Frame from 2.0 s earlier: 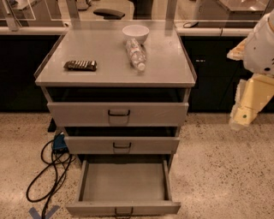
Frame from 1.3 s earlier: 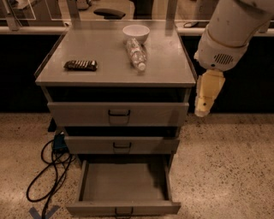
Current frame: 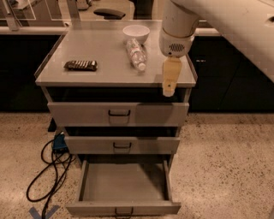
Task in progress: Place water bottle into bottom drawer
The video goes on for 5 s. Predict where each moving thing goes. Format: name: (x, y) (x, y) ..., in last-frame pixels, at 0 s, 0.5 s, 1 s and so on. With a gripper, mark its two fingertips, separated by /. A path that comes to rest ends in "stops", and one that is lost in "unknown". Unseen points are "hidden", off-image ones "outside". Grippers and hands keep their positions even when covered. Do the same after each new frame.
robot gripper with yellow fingers: (168, 94)/(169, 46) (159, 84)/(160, 41) (154, 80)/(155, 41) (150, 75)/(151, 38) (143, 68)/(144, 33) (141, 67)/(144, 33) (136, 72)/(140, 39) (132, 76)/(138, 42) (131, 74)/(138, 41) (130, 68)/(138, 38) (128, 67)/(136, 38)

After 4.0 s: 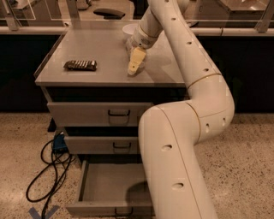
clear plastic water bottle: (136, 54) (135, 53) (133, 52) (132, 51) (131, 50) (130, 49) (129, 48) (128, 48) (131, 38) (139, 25) (159, 15)
robot gripper with yellow fingers: (131, 74)/(138, 41) (130, 68)/(138, 38) (128, 67)/(136, 38) (126, 67)/(135, 40) (126, 64)/(134, 42) (127, 62)/(134, 44) (129, 59)/(133, 45) (131, 57)/(134, 44) (134, 48)/(137, 35) (142, 35)/(145, 22) (156, 22)/(163, 13)

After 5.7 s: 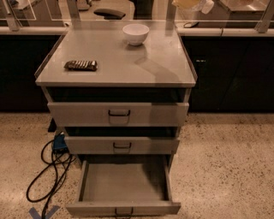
clear plastic water bottle: (185, 0) (188, 3) (190, 23) (199, 46) (197, 51) (188, 90) (178, 137) (168, 186) (165, 202) (164, 199) (159, 185)
robot gripper with yellow fingers: (175, 4)/(186, 0) (179, 13)/(190, 0) (190, 42)/(202, 9) (199, 65)/(211, 37) (197, 71)/(209, 42) (190, 110)/(200, 84) (180, 157)/(190, 135) (170, 203)/(179, 185) (166, 217)/(176, 202) (165, 214)/(174, 198) (159, 199)/(167, 184)

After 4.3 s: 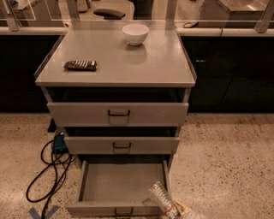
clear plastic water bottle: (166, 203) (161, 190) (155, 182) (148, 178) (143, 175) (137, 172) (135, 170) (138, 170) (142, 173) (144, 174) (146, 175)
robot gripper with yellow fingers: (167, 217)/(176, 203) (161, 204)/(170, 189) (155, 196)/(163, 181) (148, 191)/(156, 177) (144, 187)/(150, 173) (139, 182)/(143, 169) (137, 179)/(141, 166) (140, 180)/(144, 167) (144, 182)/(148, 169) (145, 183)/(149, 171) (147, 184)/(151, 172)

